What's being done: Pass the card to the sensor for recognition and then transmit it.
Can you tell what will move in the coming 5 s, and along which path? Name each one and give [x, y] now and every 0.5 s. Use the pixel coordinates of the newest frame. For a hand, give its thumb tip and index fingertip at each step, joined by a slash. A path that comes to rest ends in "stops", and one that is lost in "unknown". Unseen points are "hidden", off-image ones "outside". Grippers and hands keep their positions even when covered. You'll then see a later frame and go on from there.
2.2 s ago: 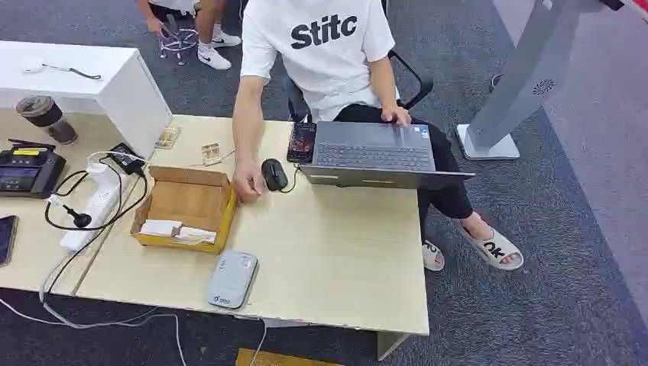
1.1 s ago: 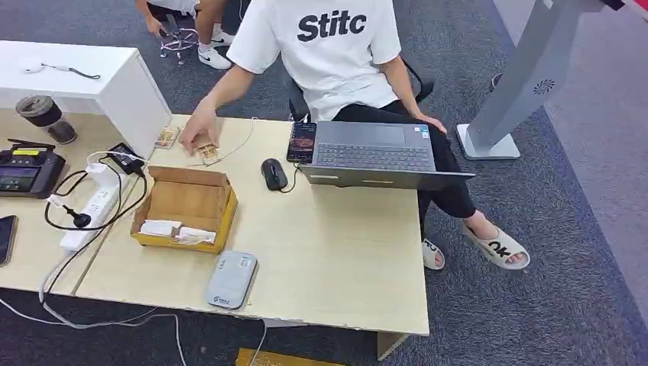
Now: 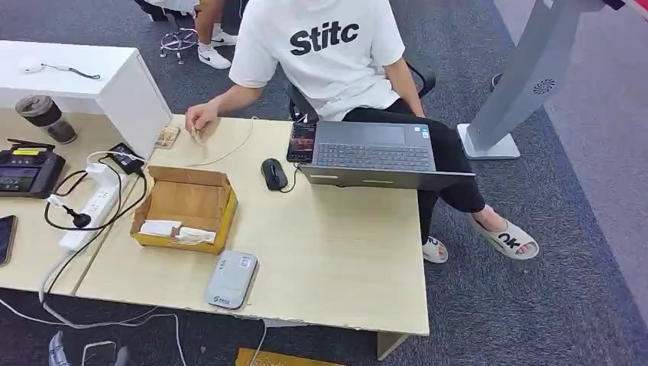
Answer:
tan printed card: [196, 133] [198, 132] [195, 127] [185, 108] [144, 144] [109, 196] [109, 224] [129, 231] [139, 219] [156, 211] [228, 212]
robot hand: [125, 348]/[60, 333] [101, 342]/[24, 337] [72, 325]/[4, 314] [61, 307]/[0, 277] [68, 277]/[7, 231] [85, 253]/[35, 202] [112, 243]/[85, 195] [138, 232]/[130, 201] [147, 218]/[145, 208] [164, 208]/[162, 199] [240, 209]/[242, 201]
human hand on the left: [198, 127]/[191, 134] [198, 126]/[193, 134] [195, 121]/[190, 127] [190, 106]/[182, 109] [149, 136]/[140, 139] [110, 181]/[99, 185] [107, 210]/[94, 209] [120, 215]/[105, 213] [129, 184]/[113, 188] [143, 146]/[134, 148] [172, 152]/[160, 157]

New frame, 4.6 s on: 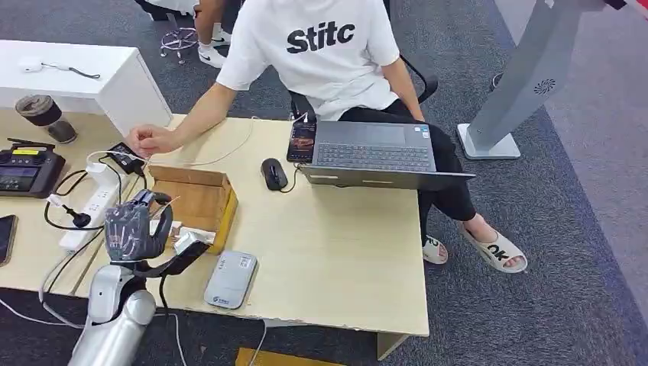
tan printed card: [164, 207] [244, 213] [265, 233] [270, 244] [265, 250] [263, 257] [261, 263] [254, 262] [248, 259] stops
grey card reader: [232, 279] [232, 279] [232, 279] [232, 279] [232, 279] [234, 279] [239, 277] [250, 273] [257, 270] stops
robot hand: [169, 206]/[167, 198] [258, 210]/[260, 202] [273, 233]/[275, 225] [275, 246]/[278, 237] [269, 252]/[273, 242] [267, 259]/[271, 249] [264, 265]/[268, 254] [258, 265]/[263, 253] [251, 263]/[255, 250] stops
human hand on the left: [141, 145]/[133, 148] [179, 154]/[167, 160] [181, 162]/[167, 167] [173, 163]/[160, 169] [168, 163]/[155, 170] [200, 160]/[189, 165] [238, 159]/[229, 162] [258, 168]/[248, 171] [267, 180]/[257, 186] [263, 188]/[254, 194] [261, 187]/[253, 193]

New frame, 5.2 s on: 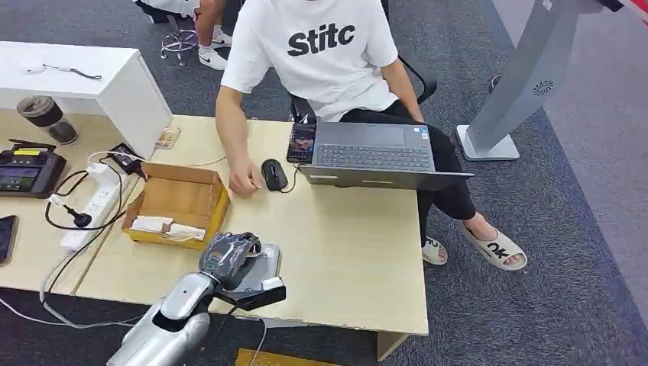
tan printed card: [251, 254] [199, 202] [182, 166] [206, 164] [229, 163] [248, 162] stops
robot hand: [254, 259]/[258, 248] [198, 208]/[204, 192] [181, 177]/[184, 161] [166, 198]/[168, 164] [151, 218]/[152, 167] [141, 237]/[142, 173] [153, 249]/[155, 189] [164, 261]/[168, 204] [168, 257]/[172, 220] [172, 254]/[175, 237] [169, 247]/[172, 236]
human hand on the left: [260, 185]/[252, 191] [223, 191]/[210, 201] [187, 156]/[179, 157] [189, 159]/[175, 162] [192, 161]/[170, 168] [198, 164]/[172, 172] [222, 165]/[204, 172] [245, 167]/[235, 172] [218, 166]/[206, 170] [190, 166]/[176, 169] [190, 168]/[175, 171]

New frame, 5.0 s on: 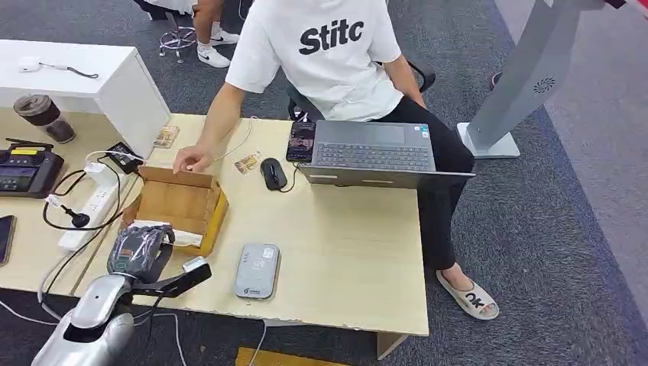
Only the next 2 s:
yellowish printed card: [165, 244] [165, 238] [139, 192] [112, 146] [96, 118]
robot hand: [169, 247]/[172, 236] [160, 239]/[165, 224] [132, 193]/[135, 177] [104, 147]/[105, 130] [87, 119]/[87, 102]
human hand on the left: [190, 168]/[175, 171] [190, 168]/[175, 171] [153, 145]/[144, 151] [115, 123]/[113, 130] [92, 109]/[94, 118]

